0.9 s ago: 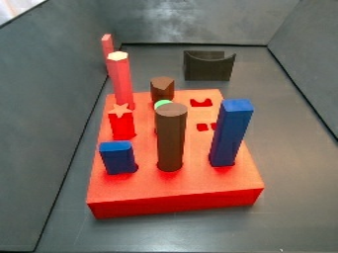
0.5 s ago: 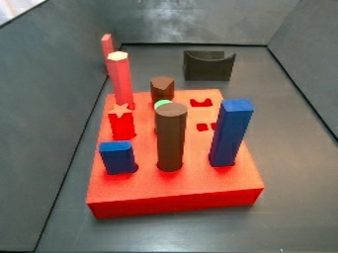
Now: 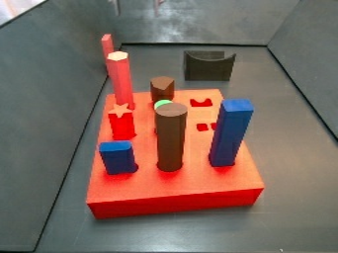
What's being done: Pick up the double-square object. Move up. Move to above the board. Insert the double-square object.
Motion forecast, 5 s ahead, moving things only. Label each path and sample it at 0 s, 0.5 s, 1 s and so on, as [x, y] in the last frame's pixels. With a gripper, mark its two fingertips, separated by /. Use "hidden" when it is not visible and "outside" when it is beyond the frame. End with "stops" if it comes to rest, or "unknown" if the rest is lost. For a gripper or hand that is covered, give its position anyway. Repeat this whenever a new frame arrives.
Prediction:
red double-square peg: [110, 56] [110, 56] [110, 56] [110, 56] [117, 56] [118, 56] [119, 52] [119, 35] [119, 20] [120, 9] [125, 1]
gripper: [156, 16]/[123, 16] [135, 34]/[103, 34] [132, 42]/[100, 41] [133, 52]/[102, 51] [125, 53]/[111, 52] [126, 52]/[112, 51] [128, 49]/[114, 49] [126, 32]/[110, 32] [129, 10]/[112, 9] outside outside

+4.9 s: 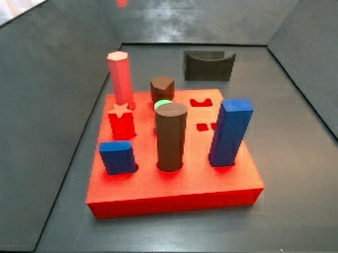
red double-square peg: [121, 1] [141, 1] [161, 1] [176, 11] [189, 29] [193, 46] [198, 60] [212, 69] [219, 79] [214, 91] [212, 103]
gripper: outside outside outside outside [216, 18]/[186, 14] [209, 44]/[186, 36] [208, 60]/[192, 50] [218, 73]/[208, 62] [224, 79]/[216, 67] [219, 94]/[211, 81] [217, 102]/[210, 90]

